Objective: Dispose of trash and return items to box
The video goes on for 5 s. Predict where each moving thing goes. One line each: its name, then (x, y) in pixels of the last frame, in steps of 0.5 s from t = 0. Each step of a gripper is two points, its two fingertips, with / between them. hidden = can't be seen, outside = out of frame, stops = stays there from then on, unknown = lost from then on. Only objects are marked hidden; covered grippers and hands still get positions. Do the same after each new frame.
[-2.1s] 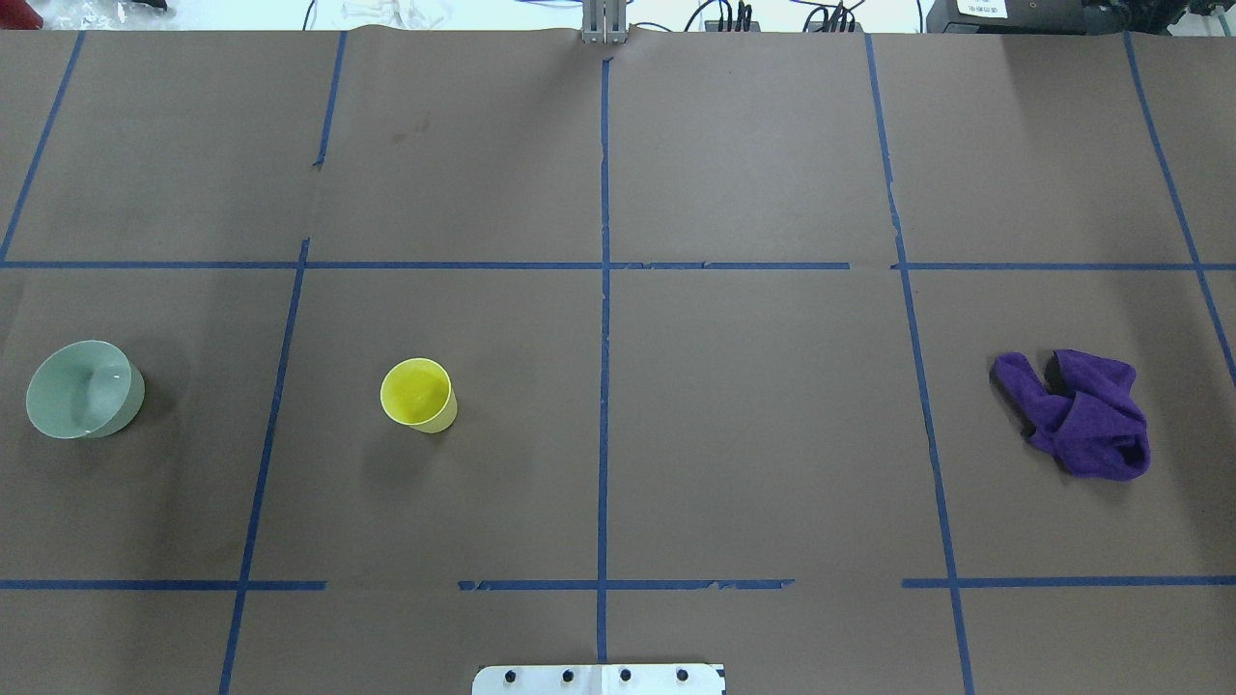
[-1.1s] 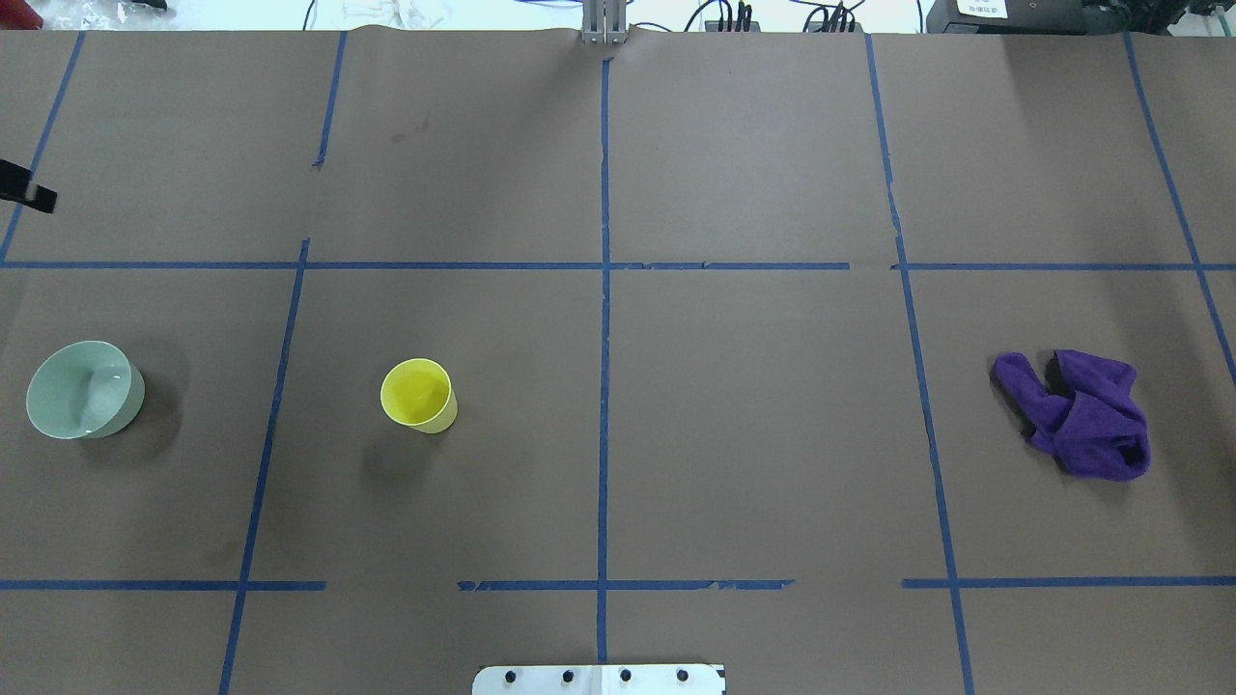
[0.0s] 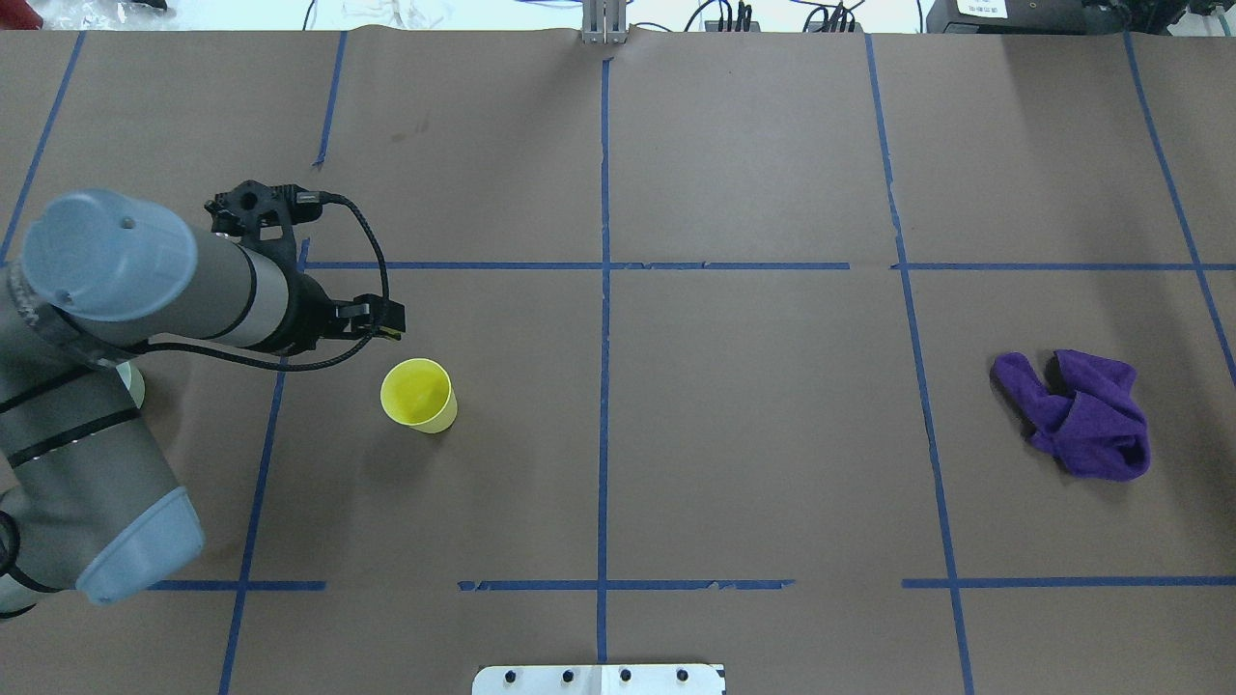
yellow cup: (419, 396) (419, 396) (419, 396) (421, 394) (419, 375) (367, 299) (272, 210) (157, 144) (27, 104) hidden hidden
purple cloth: (1080, 413) (1080, 413) (1080, 413) (1080, 413) (1080, 413) (1080, 413) (1080, 413) (1080, 413) (1078, 412) (1078, 402) (1117, 347)
robot's left gripper: (316, 339)/(392, 332) (346, 373)/(421, 368) (359, 406)/(430, 404) (387, 405)/(411, 404) (392, 385)/(395, 384) (343, 304)/(346, 304) (246, 207)/(249, 208) (119, 137)/(122, 138) outside outside outside
robot's right gripper: outside outside outside outside outside (1186, 261)/outside (1117, 359)/(1192, 365) (1085, 421)/(1159, 421) (1085, 440)/(1128, 438) (1116, 405)/(1121, 405) (1174, 340)/(1179, 341)

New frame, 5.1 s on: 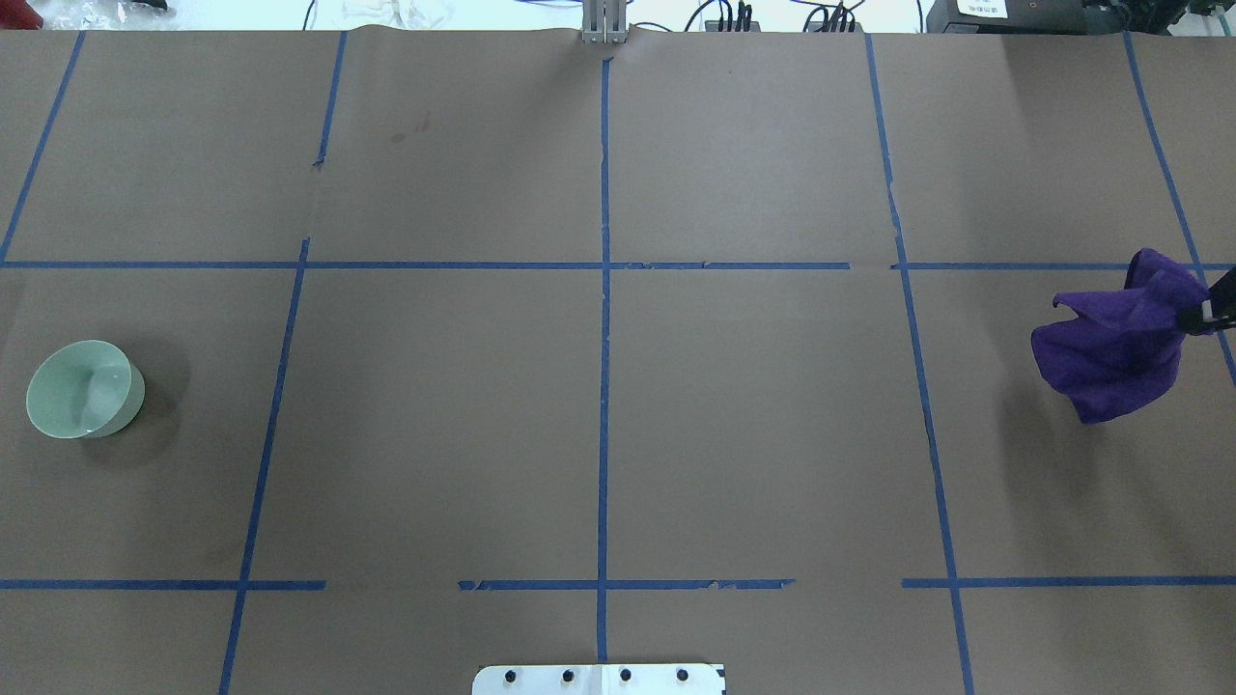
purple cloth: (1122, 340) (1166, 286) hidden hidden hidden hidden hidden hidden hidden hidden hidden
robot's left gripper: outside outside outside outside outside outside outside outside outside/(40, 364) (6, 393)/(62, 401) (39, 391)/(69, 394)
robot's right gripper: (1180, 330)/(1185, 331) outside outside outside outside outside outside outside outside outside outside

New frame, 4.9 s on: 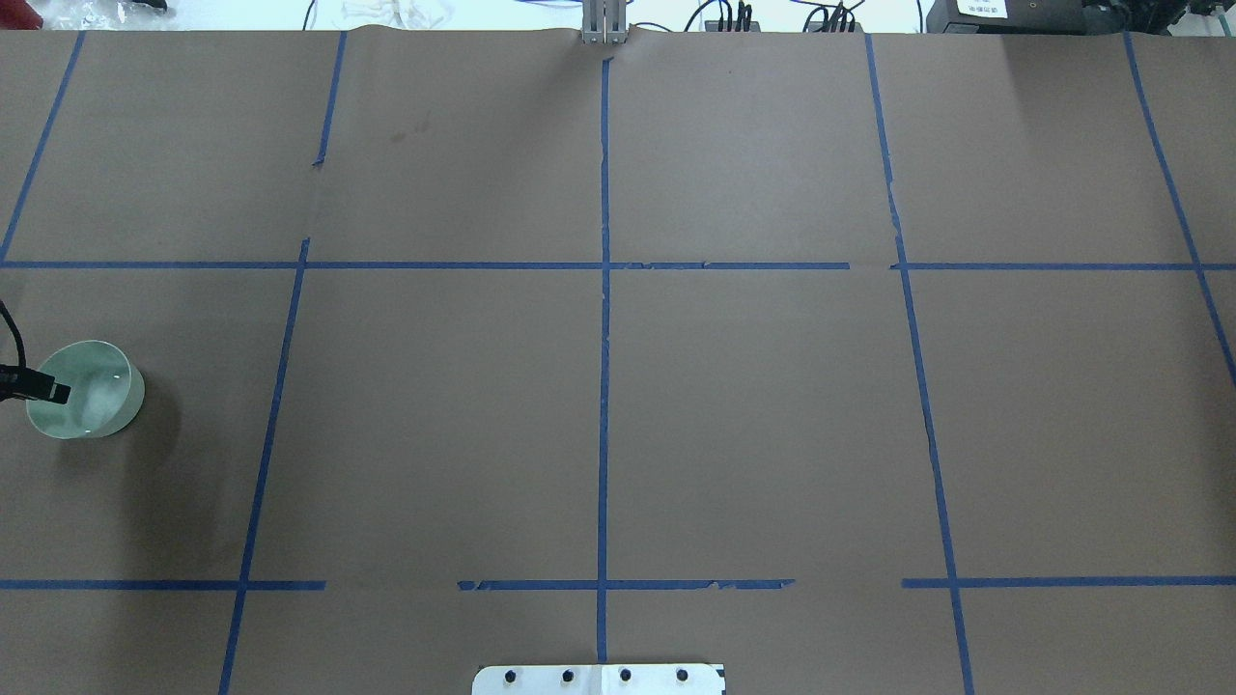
pale green bowl: (85, 390) (92, 395) (98, 396) (102, 401) (48, 360) (0, 320) hidden hidden hidden hidden hidden
robot's left gripper: (35, 391)/(70, 395) (56, 392)/(57, 392) (58, 392)/(59, 392) (63, 396)/(64, 396) (11, 357)/(12, 358) outside outside outside outside outside outside

